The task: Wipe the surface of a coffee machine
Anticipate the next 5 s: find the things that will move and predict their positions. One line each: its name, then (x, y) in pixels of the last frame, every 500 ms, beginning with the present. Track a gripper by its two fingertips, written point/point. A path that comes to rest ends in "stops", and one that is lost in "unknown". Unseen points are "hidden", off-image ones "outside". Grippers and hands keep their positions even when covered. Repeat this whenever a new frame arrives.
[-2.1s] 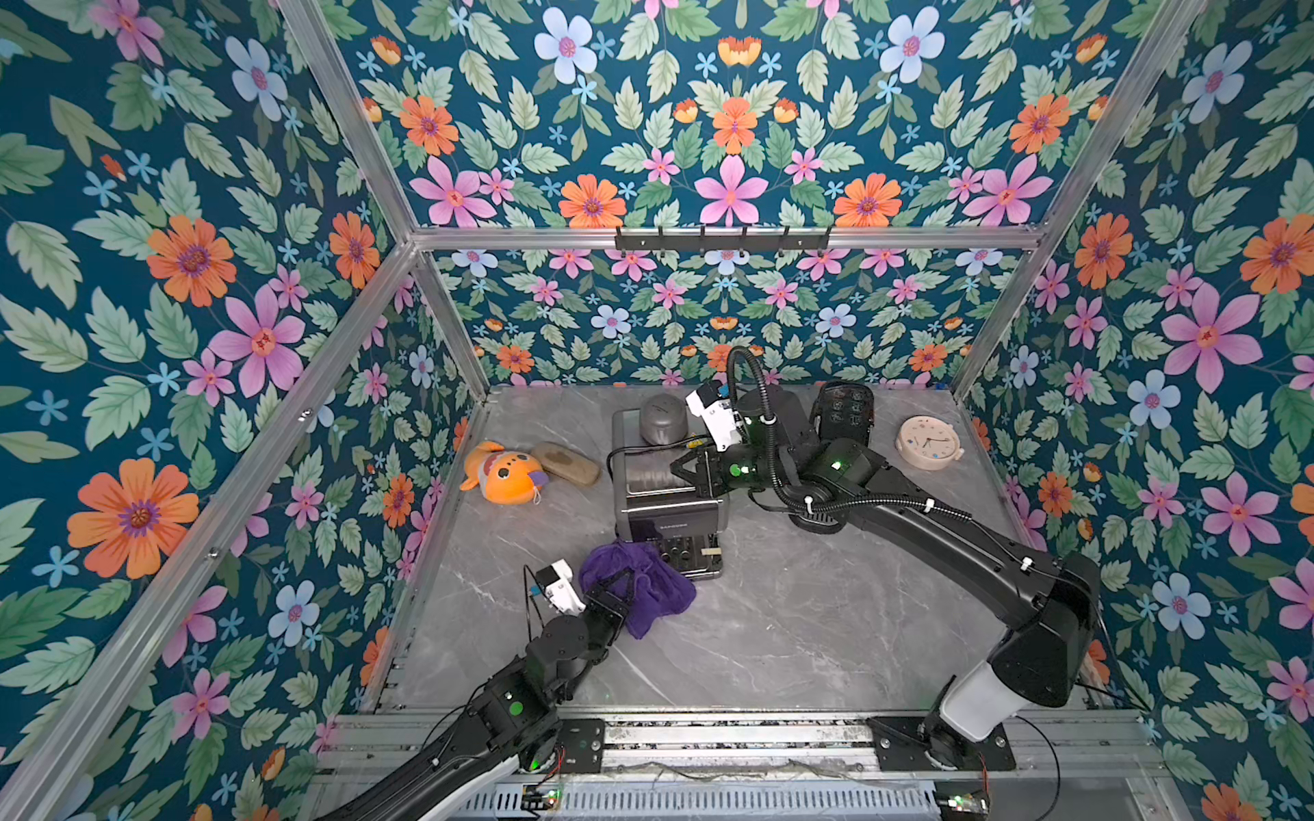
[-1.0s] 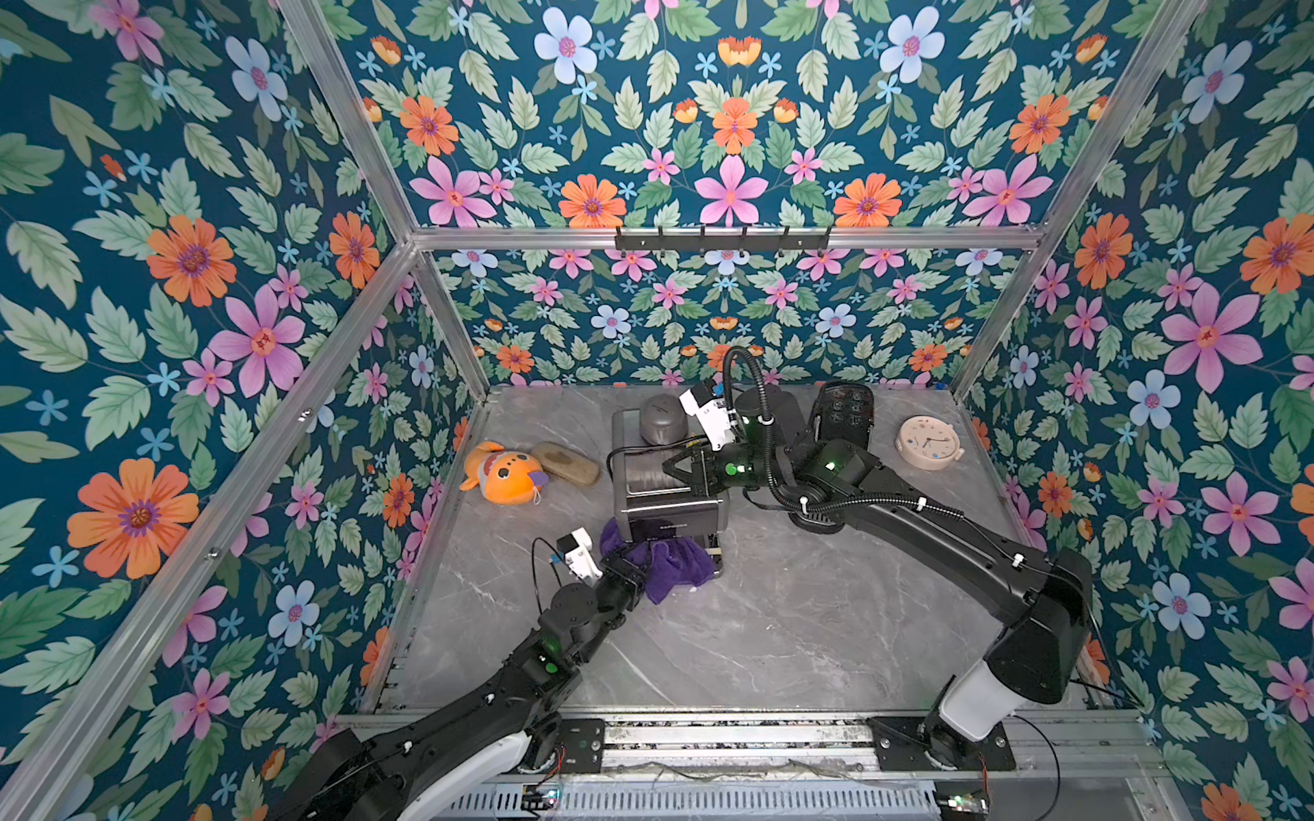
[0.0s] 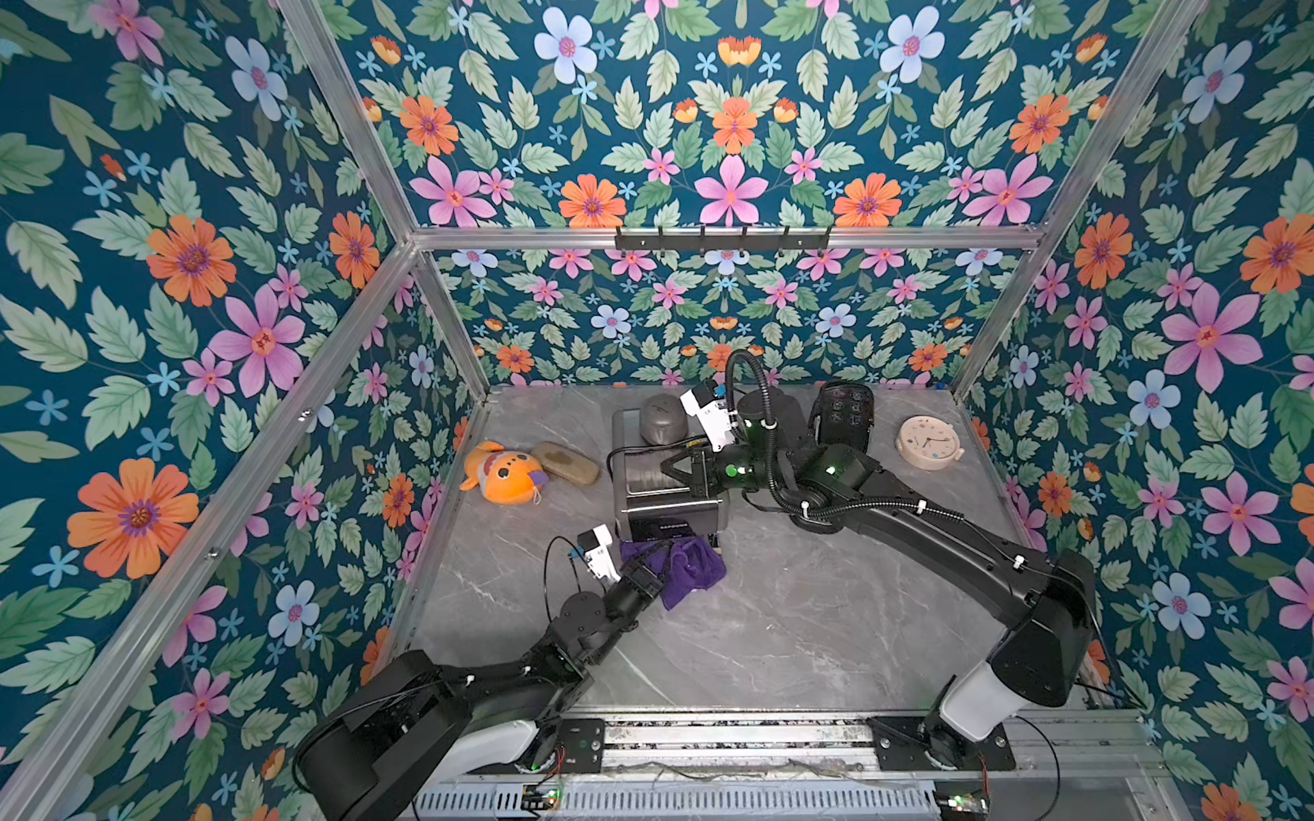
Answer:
robot's left gripper: (670, 541)/(671, 540) (681, 540)/(682, 538) (684, 549)/(685, 547) (646, 537)/(647, 535) (637, 537)/(638, 535) (646, 552)/(647, 550) (648, 544)/(650, 541) (666, 559)/(668, 556) (688, 559)/(690, 556) (701, 554)/(701, 551) (678, 562)/(678, 559)

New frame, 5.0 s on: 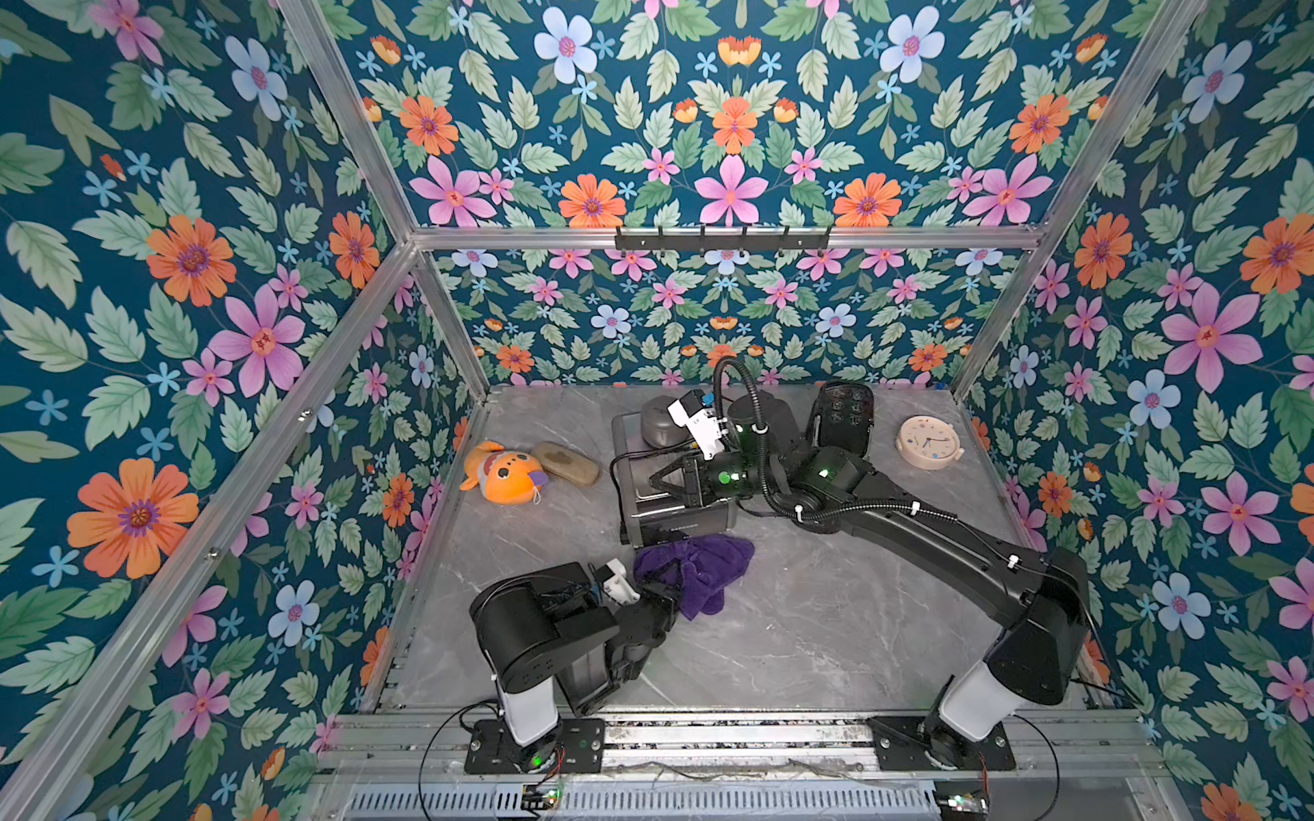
purple cloth: (694, 571) (657, 556) (638, 550) (634, 549) (612, 500) (663, 469) (684, 479) (694, 488) (753, 505) (752, 553) (727, 549)
robot's left gripper: (678, 562)/(678, 559) (644, 537)/(644, 535) (636, 542)/(638, 540) (623, 544)/(624, 542) (578, 510)/(581, 508) (676, 463)/(679, 465) (706, 476)/(707, 480) (706, 489)/(707, 492) (635, 460)/(657, 476) (607, 437)/(649, 425) (606, 460)/(643, 445)
robot's right gripper: (654, 480)/(655, 479) (656, 480)/(657, 480) (659, 481)/(659, 481) (656, 486)/(668, 481) (667, 483)/(698, 462) (681, 491)/(700, 466) (686, 468)/(711, 454) (704, 463)/(704, 463) (773, 483)/(776, 482) (752, 533)/(755, 533) (730, 523)/(733, 523)

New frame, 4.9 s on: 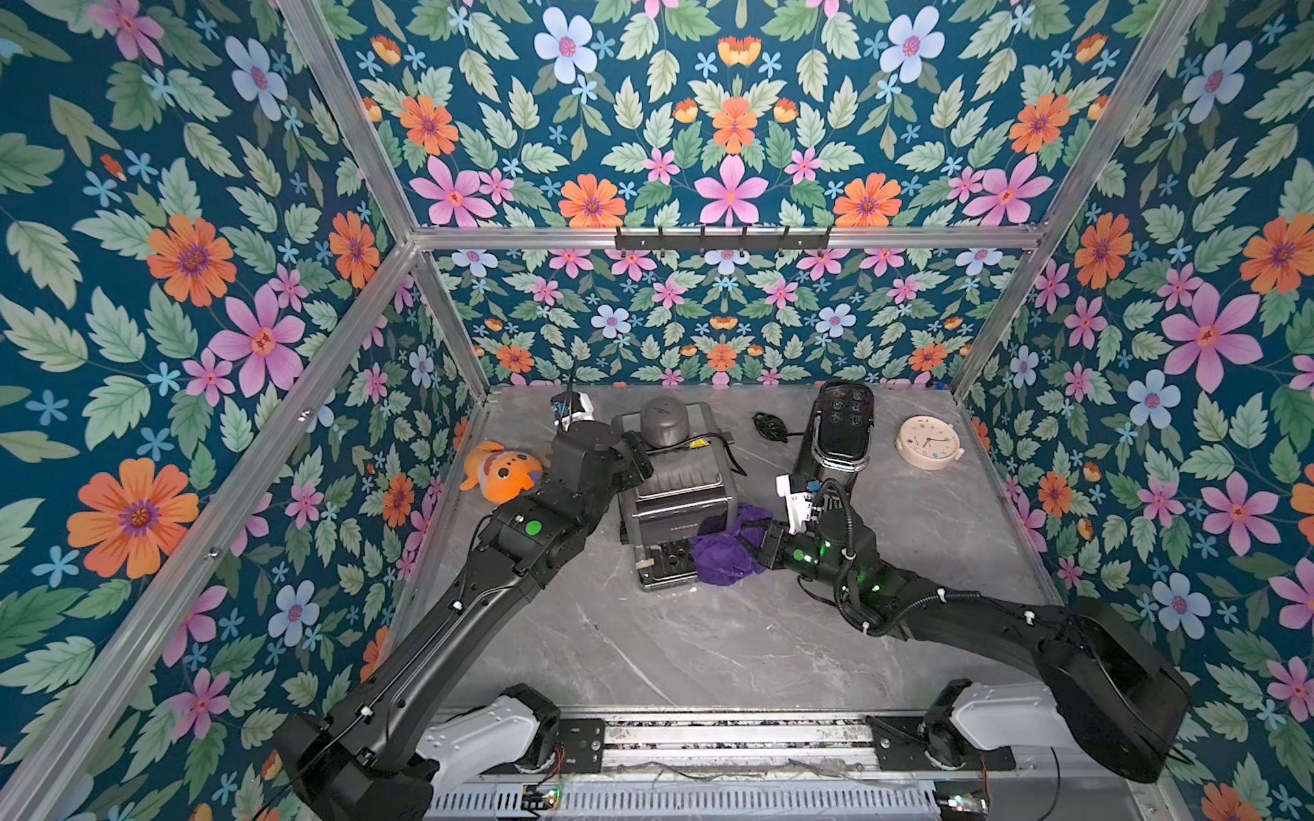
purple cloth: (731, 548) (713, 550) (707, 551) (706, 555) (688, 558) (692, 558) (692, 565) (680, 568) stops
robot's right gripper: (733, 524)/(735, 524) (717, 517)/(719, 516) (713, 513)/(715, 513) (714, 518)/(716, 519) (694, 524)/(695, 524) (702, 520)/(703, 520) (703, 537)/(704, 538) (691, 537)/(692, 537) (691, 523)/(692, 524) stops

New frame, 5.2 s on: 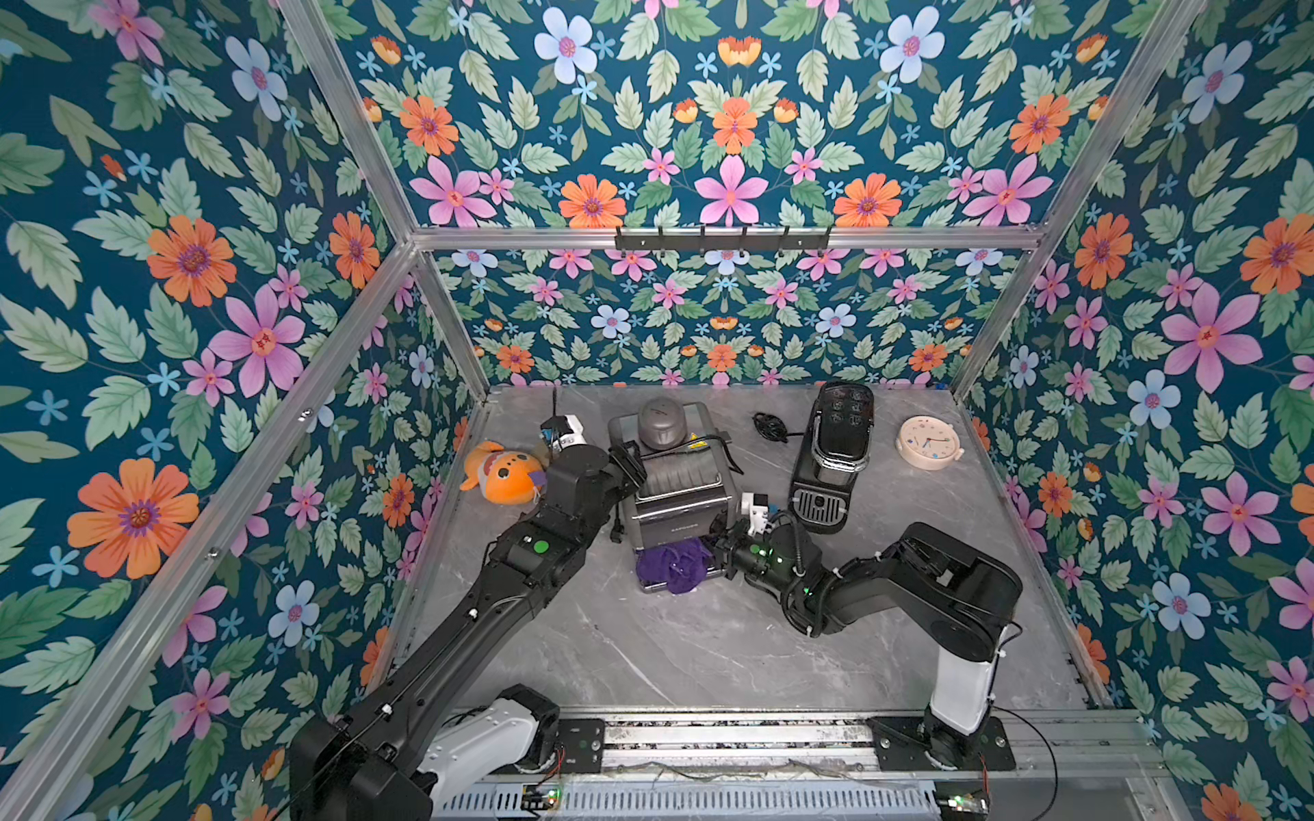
purple cloth: (673, 564) (670, 566) (661, 570) (665, 574) (676, 576) (688, 577) (700, 581) (720, 592) (790, 580) (848, 527) (859, 456)
robot's left gripper: (612, 467)/(639, 451) (614, 467)/(639, 451) (615, 466)/(640, 450) (614, 466)/(638, 450) (615, 466)/(639, 450) (614, 465)/(638, 449) (613, 463)/(638, 448) (609, 464)/(636, 450) (594, 442)/(622, 429) (679, 385)/(709, 381) (761, 382)/(788, 384)
robot's right gripper: (690, 519)/(690, 522) (686, 522)/(686, 525) (674, 533)/(674, 536) (669, 544)/(670, 547) (698, 537)/(699, 540) (707, 546)/(708, 549) (717, 559)/(718, 562) (730, 578)/(732, 581) (780, 560)/(782, 561) (871, 474)/(877, 475) (861, 413)/(866, 414)

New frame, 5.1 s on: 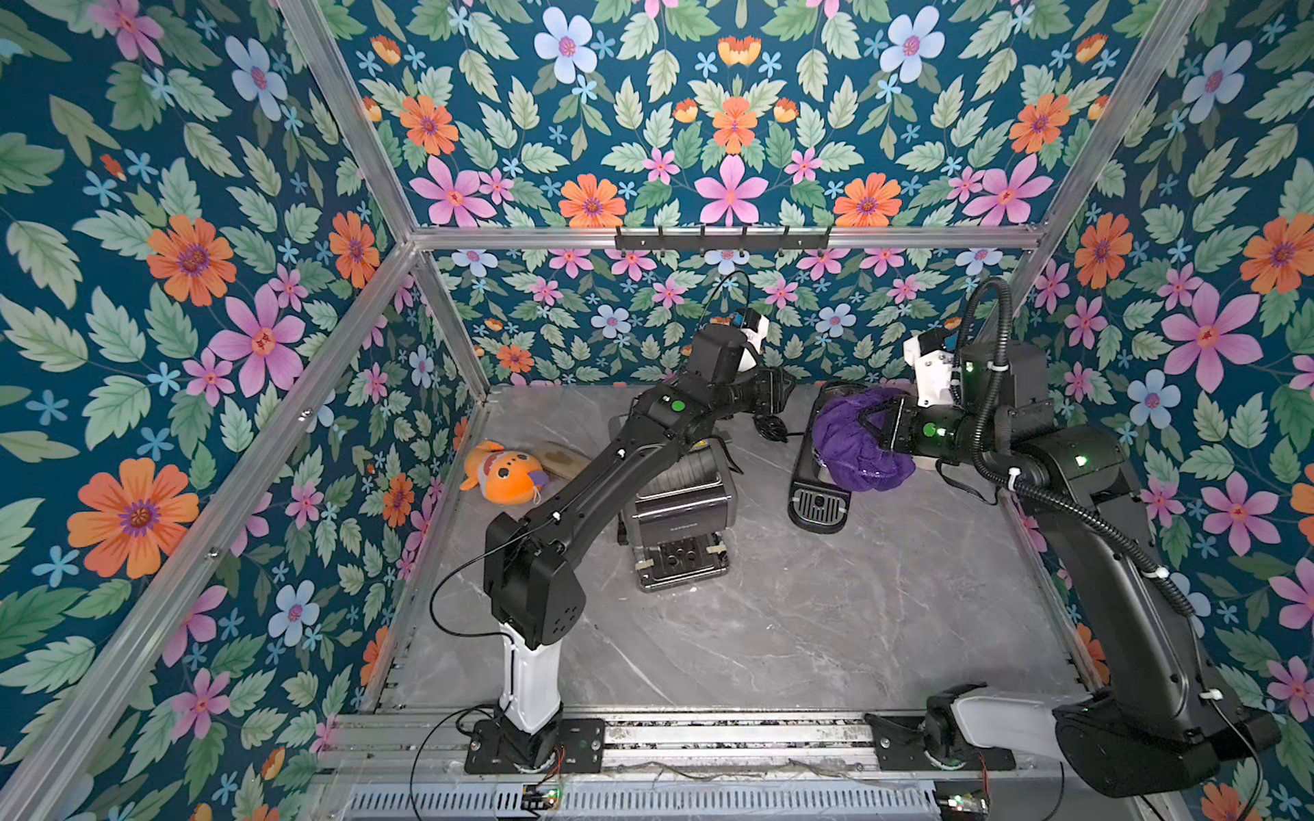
robot's left gripper: (769, 379)/(795, 381) (776, 381)/(801, 383) (776, 392)/(800, 392) (785, 400)/(809, 401) (795, 401)/(818, 402) (799, 404)/(822, 405) (804, 412)/(827, 412) (808, 413)/(831, 413) (811, 418)/(833, 417) (819, 431)/(840, 430) (818, 430)/(840, 430)
robot's right gripper: (861, 410)/(866, 411) (856, 393)/(861, 395) (848, 399)/(852, 401) (841, 376)/(845, 377) (847, 416)/(851, 418) (867, 381)/(870, 384) (881, 397)/(883, 399) (872, 447)/(874, 451) (883, 424)/(885, 427) (886, 426)/(889, 430) (871, 460)/(873, 464)

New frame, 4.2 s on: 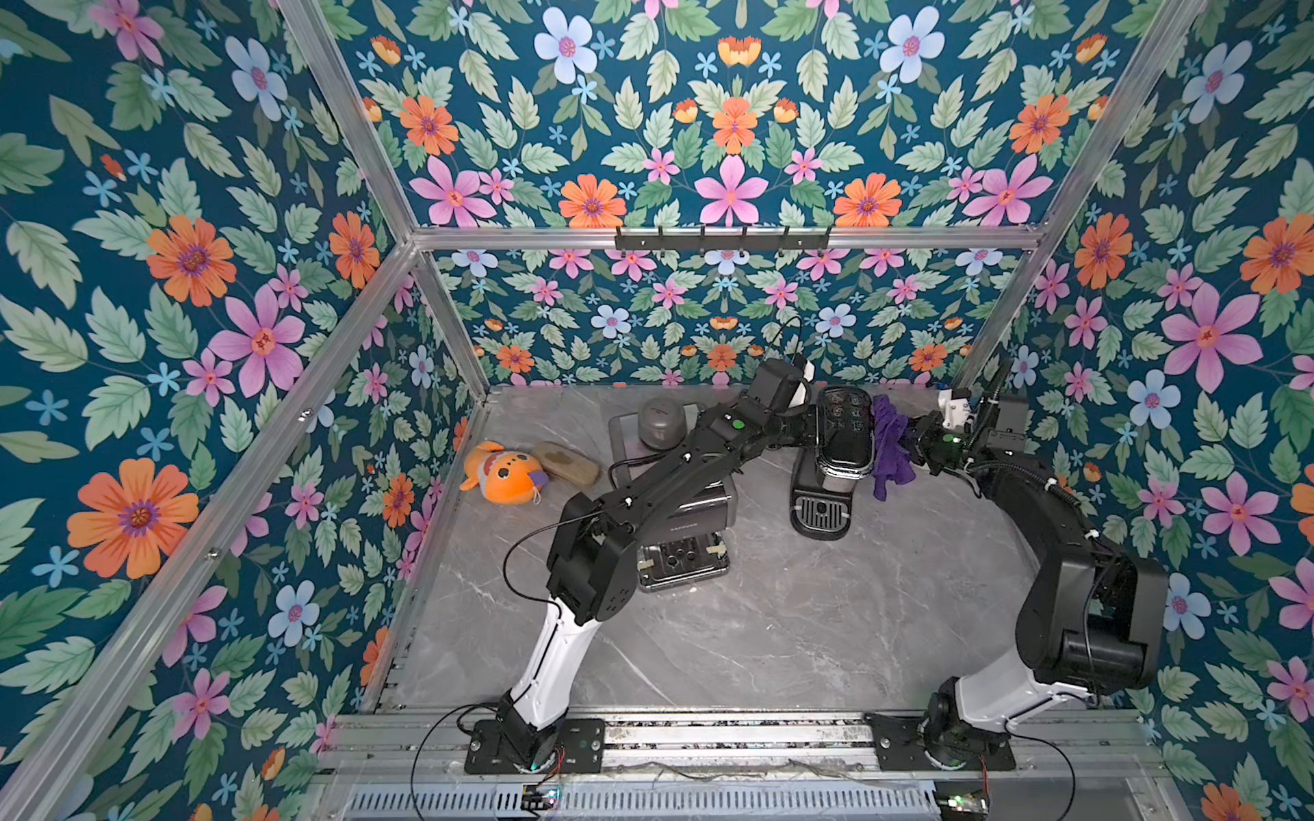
purple cloth: (885, 443) (883, 448) (882, 453) (879, 472) (882, 463) (880, 467) (882, 457) (879, 468) (882, 442) (879, 453) (869, 458)
robot's left gripper: (819, 426)/(840, 426) (818, 430)/(840, 430) (817, 430)/(839, 430) (818, 430)/(839, 430) (818, 430)/(839, 430) (818, 430)/(839, 429) (817, 430)/(838, 429) (817, 429)/(838, 428) (816, 428)/(837, 427) (818, 422)/(840, 422) (807, 400)/(829, 400)
robot's right gripper: (887, 422)/(889, 425) (878, 448)/(880, 451) (879, 446)/(881, 450) (874, 456)/(877, 459) (881, 434)/(884, 438) (872, 447)/(875, 450) (878, 428)/(882, 431) (873, 447)/(876, 450) (890, 417)/(894, 419) (890, 416)/(894, 417) (866, 428)/(869, 429)

